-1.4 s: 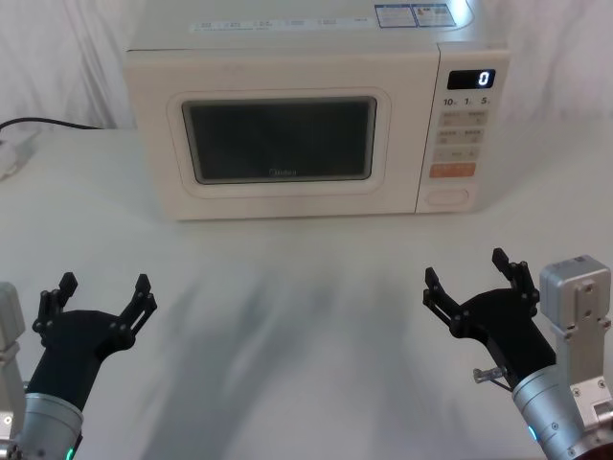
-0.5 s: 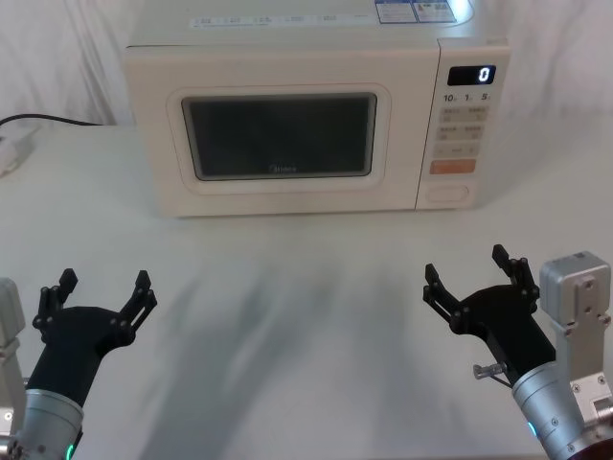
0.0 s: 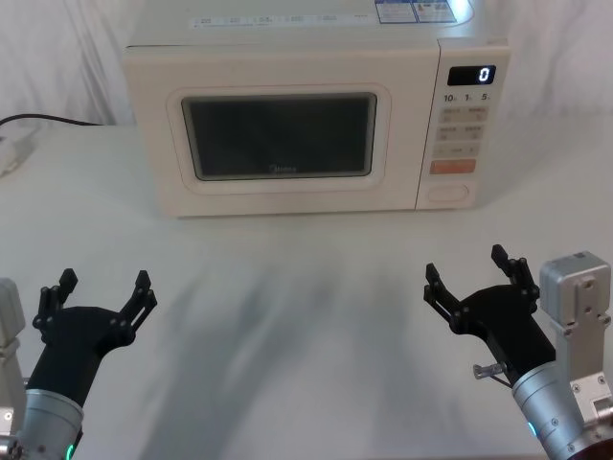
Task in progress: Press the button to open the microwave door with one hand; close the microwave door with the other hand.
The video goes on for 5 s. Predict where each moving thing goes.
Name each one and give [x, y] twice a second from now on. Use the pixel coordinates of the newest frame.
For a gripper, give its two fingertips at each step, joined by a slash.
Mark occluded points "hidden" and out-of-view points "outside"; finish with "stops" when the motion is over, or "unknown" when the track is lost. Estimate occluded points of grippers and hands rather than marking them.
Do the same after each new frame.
right gripper: [431, 265]/[497, 247] [443, 263]/[487, 251] [455, 261]/[476, 255] [463, 260]/[470, 258] [463, 261]/[470, 259] [463, 264]/[470, 262] [465, 252]/[472, 250] [460, 232]/[467, 230] [455, 215]/[462, 214] [455, 205]/[461, 204] [454, 198]/[460, 197]

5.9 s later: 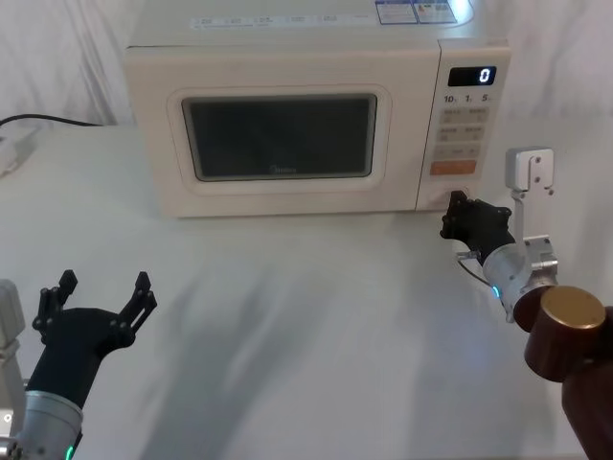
white microwave door: [284, 135] [284, 135] [284, 135] [284, 135] [282, 133] [273, 156] [242, 199] [208, 224] stops
right gripper: [454, 193]/[461, 192] [453, 193]/[459, 192] [452, 192]/[458, 191] [450, 189]/[456, 188] [447, 186]/[453, 185] [444, 186]/[449, 185] [443, 187]/[449, 186] [453, 194]/[460, 193] [464, 210]/[470, 209] [481, 215]/[488, 214] [494, 218]/[502, 218]

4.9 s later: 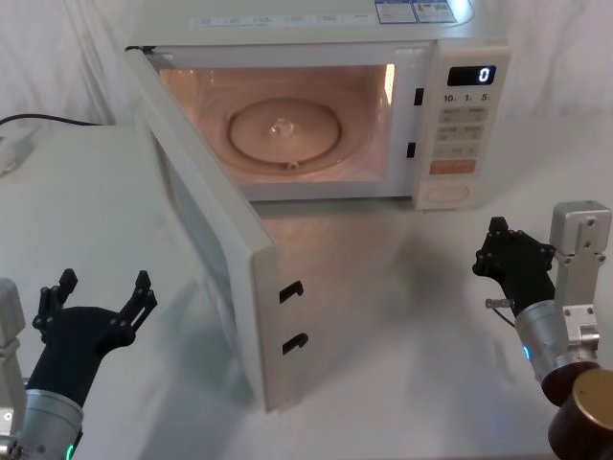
left gripper: [70, 271]/[143, 273] [70, 271]/[143, 273] [70, 271]/[143, 273] [70, 271]/[143, 273] [70, 272]/[143, 274] [73, 273]/[140, 275] [84, 274]/[129, 275] [90, 272]/[121, 273] [96, 271]/[113, 272] [102, 252]/[111, 253] [111, 210]/[121, 211]
right gripper: [494, 218]/[502, 218] [495, 218]/[503, 218] [482, 217]/[511, 215] [468, 218]/[525, 214] stops

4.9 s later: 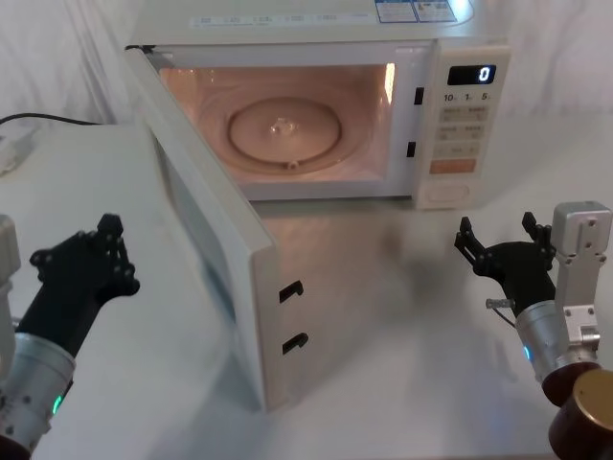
white microwave door: [205, 225] [205, 225] [219, 217] [233, 208] [250, 196] [268, 178] [280, 162] [285, 149] [286, 142] stops
left gripper: [106, 217]/[116, 218] [131, 186]/[141, 187] [163, 169]/[172, 171] [195, 152]/[203, 154] [225, 133]/[233, 136] [250, 115]/[258, 117] [270, 100]/[278, 102] [284, 86]/[292, 88] [293, 75]/[301, 77] [299, 72]/[306, 75] [301, 71]/[308, 74]

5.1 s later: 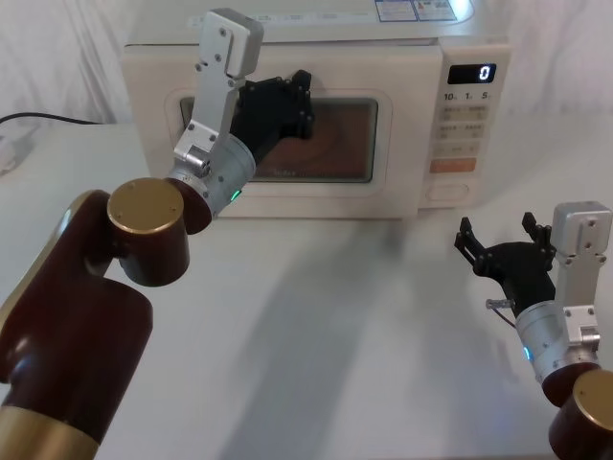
left gripper: [302, 71]/[308, 74] [306, 72]/[314, 75] [307, 70]/[315, 73] [308, 68]/[316, 71] [308, 70]/[315, 73] [288, 97]/[295, 100] [246, 144]/[254, 146] [200, 199]/[208, 201] [158, 242]/[165, 243] [150, 243]/[158, 244] [151, 237]/[159, 238]

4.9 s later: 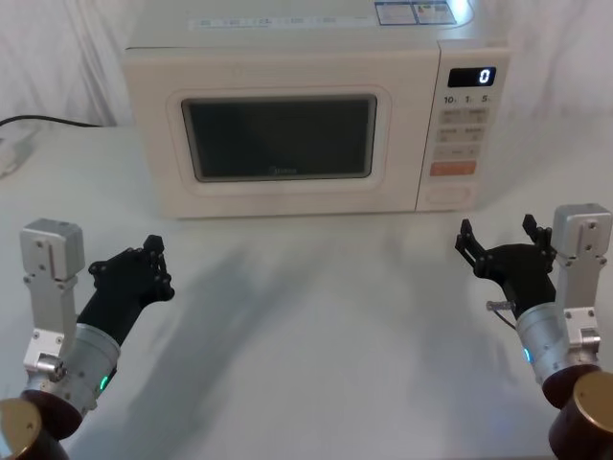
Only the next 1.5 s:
left gripper: [151, 237]/[159, 239] [148, 236]/[160, 238] [137, 231]/[175, 238] [125, 230]/[187, 241]

